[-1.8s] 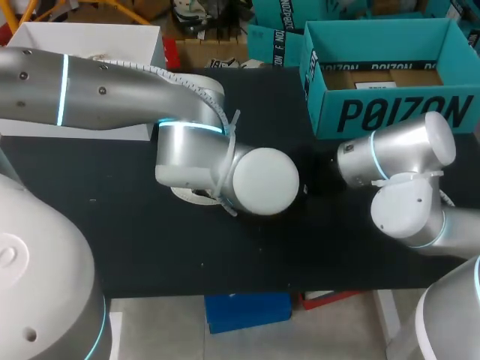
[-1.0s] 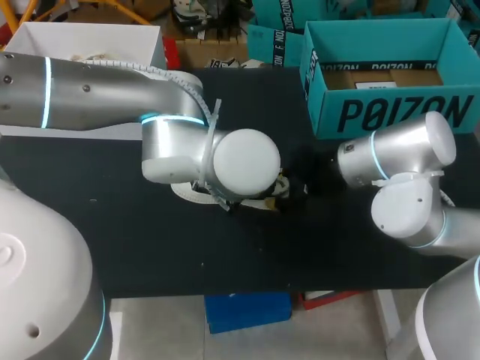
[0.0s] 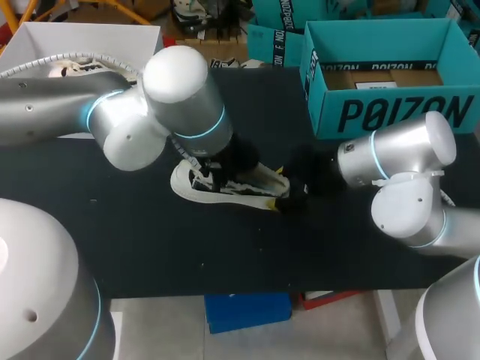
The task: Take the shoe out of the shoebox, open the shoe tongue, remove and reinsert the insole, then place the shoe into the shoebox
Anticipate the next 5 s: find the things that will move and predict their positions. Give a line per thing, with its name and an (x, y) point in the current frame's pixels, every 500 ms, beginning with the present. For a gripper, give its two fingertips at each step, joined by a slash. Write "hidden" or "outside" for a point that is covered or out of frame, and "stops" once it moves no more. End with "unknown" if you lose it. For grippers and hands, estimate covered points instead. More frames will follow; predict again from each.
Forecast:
blue and white insole: (234, 184) (235, 182) (235, 181) (235, 183) (237, 182) (239, 182) (241, 180) (246, 173) (252, 166) (261, 161) (271, 156)
robot's left gripper: (237, 176)/(237, 177) (239, 174)/(239, 175) (234, 178)/(233, 178) (242, 176)/(241, 181) (270, 159)/(258, 188) (282, 164)/(267, 195) (284, 173)/(277, 188) (281, 177)/(280, 180) (281, 160)/(280, 163) (294, 131)/(293, 133) (293, 131)/(292, 134)

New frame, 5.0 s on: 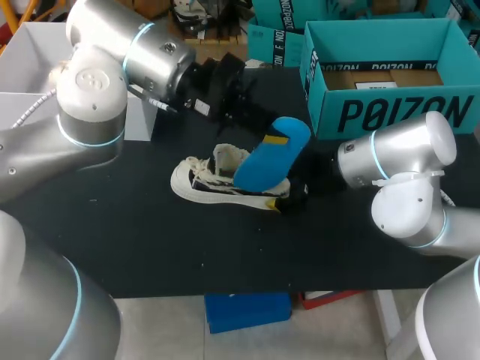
blue and white insole: (271, 156) (267, 157) (263, 158) (259, 159) (261, 153) (259, 149) stops
robot's left gripper: (293, 131)/(292, 134) (288, 123)/(286, 125) (270, 115)/(269, 117) (261, 108)/(260, 109) (258, 99)/(258, 101) stops
robot's right gripper: (268, 204)/(274, 181) (268, 204)/(274, 181) (268, 204)/(274, 181) (268, 204)/(274, 181) (268, 204)/(274, 181) (269, 205)/(275, 181) (278, 198)/(281, 170) (272, 182)/(274, 156) (265, 185)/(267, 157) (262, 185)/(264, 158) (261, 185)/(263, 157)

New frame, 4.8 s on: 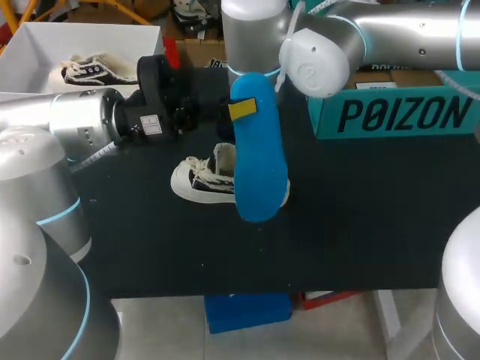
robot's right gripper: (260, 186)/(262, 158) (265, 186)/(267, 157) (274, 189)/(276, 160) (284, 194)/(287, 163) (290, 198)/(295, 168) (295, 205)/(300, 175) (299, 208)/(304, 178) (306, 201)/(310, 172) (302, 187)/(306, 158) (286, 175)/(287, 145) (268, 169)/(267, 141)

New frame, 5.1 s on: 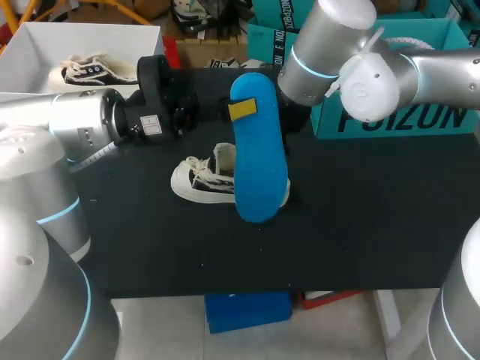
black and white canvas shoe: (230, 182) (230, 182) (230, 182) (231, 181) (231, 180) (234, 178) (238, 168) (240, 153) (243, 148) (245, 142) (241, 157)
robot's right gripper: (264, 169)/(263, 141) (251, 171)/(250, 146) (246, 178)/(246, 154) (247, 176)/(248, 166) (247, 172)/(247, 172) (245, 171)/(245, 171) (250, 155)/(250, 155) (255, 142)/(256, 141) (262, 139)/(262, 138) (256, 139)/(256, 138) (257, 157)/(257, 157)

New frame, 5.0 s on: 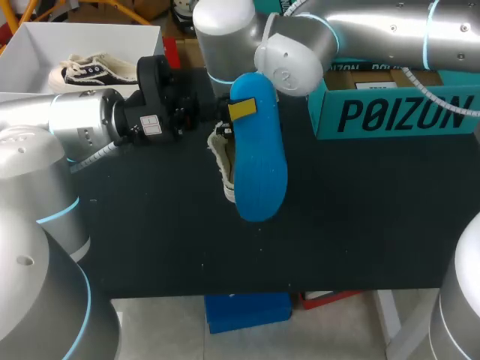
black and white canvas shoe: (241, 157) (244, 166) stops
robot's right gripper: (257, 157)/(257, 157) (260, 167)/(261, 167) (256, 172)/(278, 170) (254, 165)/(289, 161) (263, 145)/(299, 148) (272, 133)/(307, 142) (274, 134)/(308, 143) (272, 118)/(302, 136) (276, 108)/(299, 134) (283, 106)/(295, 140) (285, 105)/(289, 137)

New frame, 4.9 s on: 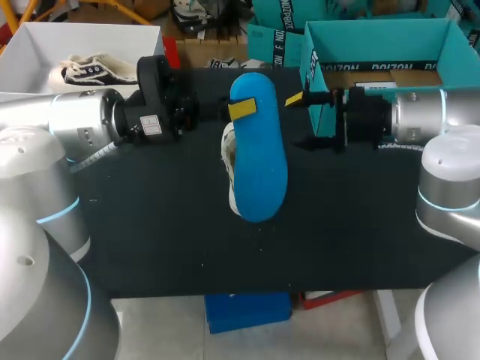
blue and white insole: (259, 149) (259, 149) (259, 138) (247, 127) (234, 129) (223, 134) (224, 135) (231, 165) (216, 196) (220, 190) (229, 173)
robot's left gripper: (257, 98)/(257, 99) (257, 98)/(257, 99) (258, 92)/(258, 95) (252, 96)/(252, 100) (234, 126)/(234, 131) (226, 137)/(225, 141) (226, 136)/(225, 140) (239, 187)/(239, 190) (222, 231)/(221, 233) (227, 234)/(227, 236) (233, 209)/(233, 211)

